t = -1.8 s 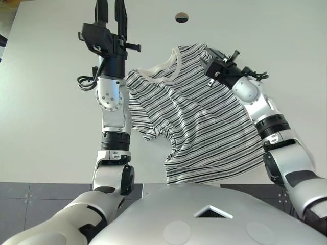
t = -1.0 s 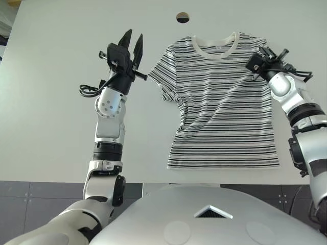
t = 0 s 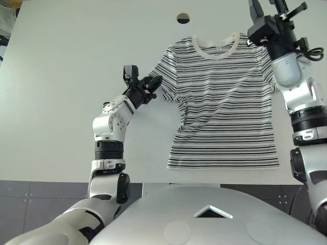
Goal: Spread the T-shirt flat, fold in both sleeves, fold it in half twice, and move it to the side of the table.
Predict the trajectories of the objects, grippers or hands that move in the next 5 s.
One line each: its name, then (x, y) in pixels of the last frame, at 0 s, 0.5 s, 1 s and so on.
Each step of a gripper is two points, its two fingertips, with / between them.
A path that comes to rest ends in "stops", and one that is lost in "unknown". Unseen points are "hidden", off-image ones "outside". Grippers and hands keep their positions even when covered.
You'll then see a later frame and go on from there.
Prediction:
black-and-white striped T-shirt: (221, 101) (221, 101) (219, 101) (219, 101) (219, 101) (219, 101) (219, 101) (219, 101) (201, 98) (196, 97) (198, 97)
left gripper: (152, 77)/(162, 77) (157, 79)/(159, 80) (139, 74)/(142, 76) (141, 73)/(147, 73) (142, 72)/(153, 71) (145, 73)/(154, 72) (149, 74)/(154, 75) (153, 76)/(155, 77) (128, 71)/(130, 72) (132, 56)/(134, 58) (158, 55)/(161, 57)
right gripper: (250, 0)/(271, 0) (247, 0)/(266, 0) (245, 0)/(262, 0) (245, 0)/(261, 0) (244, 0)/(260, 0) (243, 0)/(259, 0) (241, 0)/(257, 0) (239, 0)/(255, 0) (238, 0)/(253, 0) stops

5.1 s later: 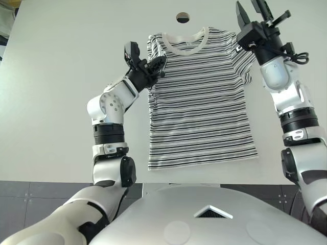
left gripper: (165, 56)/(167, 58) (170, 54)/(172, 56) (169, 28)/(173, 29) (144, 0)/(152, 0) (141, 0)/(149, 0) (141, 0)/(149, 0) (142, 0)/(150, 0) (142, 0)/(149, 0) (136, 9)/(146, 11) (134, 52)/(144, 60) (152, 125)/(150, 137)
right gripper: (237, 1)/(252, 0) (245, 13)/(257, 7) (260, 45)/(267, 42) (249, 62)/(251, 61) (250, 61)/(252, 60) (249, 56)/(251, 55) (238, 47)/(240, 45) (218, 57)/(221, 54) (224, 44)/(228, 39) (250, 47)/(254, 40) (248, 125)/(247, 116)

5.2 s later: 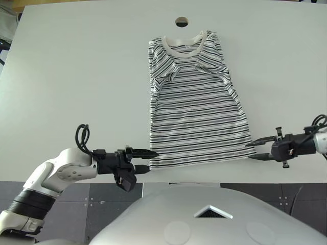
black-and-white striped T-shirt: (195, 103) (195, 103) (195, 103) (195, 114) (195, 117) (191, 92) (187, 85) (186, 84) (186, 84) (186, 93) (186, 101)
left gripper: (159, 155)/(152, 168) (161, 150)/(156, 164) (161, 156)/(160, 160) (159, 169)/(158, 172) (155, 160)/(153, 164) (143, 78)/(141, 83) (134, 55)/(137, 60) (128, 50)/(136, 58) (165, 80)/(166, 91) (163, 59)/(166, 73) (162, 38)/(167, 55)
right gripper: (248, 157)/(245, 146) (250, 158)/(248, 148) (251, 144)/(249, 140) (254, 156)/(252, 151) (254, 149)/(253, 144) (242, 82)/(243, 77) (236, 58)/(238, 52) (231, 50)/(238, 43) (209, 76)/(211, 68) (217, 88)/(219, 77) (225, 99)/(227, 86)

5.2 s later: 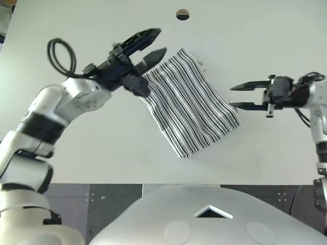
black-and-white striped T-shirt: (186, 104) (186, 104) (185, 104) (184, 104) (184, 104) (186, 110) (187, 121) (184, 118) (182, 109) (181, 107) (253, 95)
left gripper: (161, 30)/(167, 48) (160, 138)/(158, 161) (182, 131)/(181, 153) (185, 136)/(184, 150) (184, 138)/(183, 145) (176, 140)/(175, 145) (165, 137)/(163, 144) (155, 114)/(154, 120) (141, 83)/(147, 93) (124, 65)/(134, 74) (130, 62)/(140, 70)
right gripper: (228, 104)/(230, 89) (244, 129)/(243, 110) (229, 119)/(226, 102) (224, 119)/(221, 111) (222, 118)/(220, 113) (227, 132)/(225, 126) (229, 143)/(227, 135) (221, 120)/(219, 112) (212, 88)/(215, 75) (189, 94)/(192, 78) (256, 90)/(261, 76)

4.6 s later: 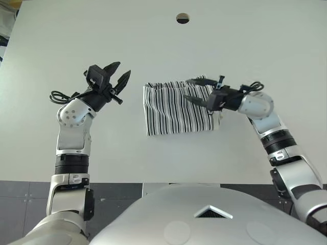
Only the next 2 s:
black-and-white striped T-shirt: (181, 107) (271, 92) (307, 85) stops
left gripper: (120, 62)/(131, 70) (132, 62)/(142, 70) (133, 58)/(144, 66) outside outside
right gripper: (183, 96)/(186, 81) (274, 89)/(280, 75) (323, 57)/(326, 47) outside outside

